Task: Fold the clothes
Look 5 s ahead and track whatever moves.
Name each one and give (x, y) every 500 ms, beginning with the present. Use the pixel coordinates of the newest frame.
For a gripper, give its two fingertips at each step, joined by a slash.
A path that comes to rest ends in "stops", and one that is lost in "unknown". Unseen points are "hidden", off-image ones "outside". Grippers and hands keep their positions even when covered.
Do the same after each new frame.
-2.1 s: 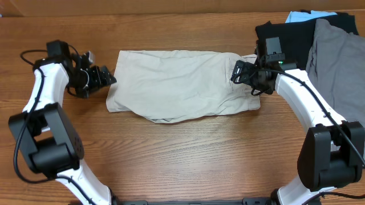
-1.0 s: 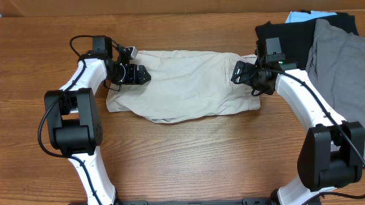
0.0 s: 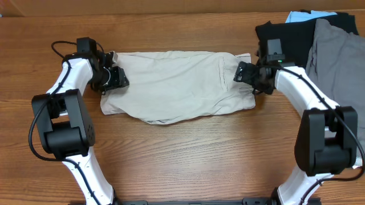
beige shorts: (176, 86) (176, 86) (173, 86) (179, 86) (194, 87) (187, 88) (168, 90) (185, 87) (212, 83) (212, 83) (201, 85)
robot's left gripper: (117, 86)/(128, 84) (119, 87)/(119, 87) (122, 85)/(122, 85) (122, 85)/(122, 85) (140, 89)/(140, 89) (153, 88)/(153, 88) (149, 92)/(149, 92) (139, 80)/(144, 79) (148, 71)/(148, 71) (156, 86)/(156, 86) (156, 86)/(156, 86)
robot's right gripper: (237, 77)/(259, 86) (236, 78)/(255, 88) (232, 79)/(246, 87) (230, 84)/(231, 85) (260, 80)/(261, 80) (224, 67)/(225, 68) (197, 71)/(198, 71) (253, 62)/(253, 63) (263, 62)/(264, 62) (263, 61)/(264, 61) (219, 62)/(219, 62)

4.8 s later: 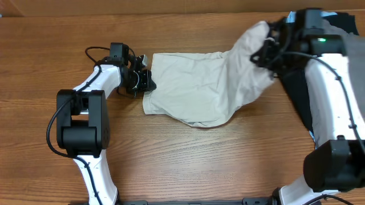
beige shorts: (208, 83) (191, 87) (185, 89) (184, 91) (184, 91) (182, 91) (183, 91) (183, 91) (185, 91) (172, 81) (138, 69)
robot's left gripper: (156, 87)/(156, 87) (157, 86)/(157, 86) (157, 86)/(157, 86) (130, 87)/(136, 84) (115, 55)/(126, 52) (113, 56)/(124, 53) (117, 64)/(136, 59) (135, 92)/(158, 90) (150, 89)/(172, 89) (164, 90)/(165, 89) (105, 82)/(106, 81)
robot's right gripper: (248, 60)/(249, 60) (190, 72)/(191, 72) (155, 84)/(175, 85) (174, 67)/(196, 71) (172, 90)/(174, 90) (160, 118)/(160, 118) (168, 88)/(191, 92) (222, 63)/(245, 75) (223, 64)/(246, 75) (224, 65)/(247, 75) (226, 64)/(249, 75)

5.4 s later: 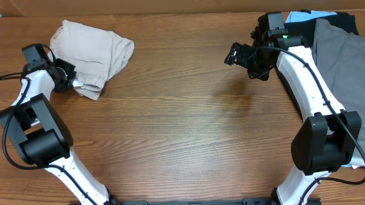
beige shorts: (90, 57) (75, 53) (66, 50) (65, 55) stops
robot's left gripper: (73, 75)/(74, 73) (61, 72)/(62, 70) (55, 67)/(56, 64) (54, 92)/(66, 70) (25, 69)/(44, 42) (30, 70)/(49, 44) stops
robot's right gripper: (226, 63)/(249, 73) (227, 64)/(250, 74) (227, 64)/(250, 74) (227, 63)/(250, 73) (229, 50)/(255, 56) (266, 48)/(304, 46) (274, 57)/(313, 56) (272, 64)/(309, 62) (259, 105)/(289, 103) (255, 117)/(283, 115) (255, 117)/(283, 115)

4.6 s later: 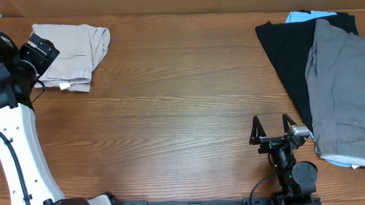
robot's left gripper: (31, 70)/(50, 44) (31, 70)/(50, 44) (31, 70)/(50, 44) (33, 69)/(53, 44) (112, 75)/(142, 67) (90, 97)/(120, 91) (87, 115)/(120, 114) (90, 120)/(121, 118) stops

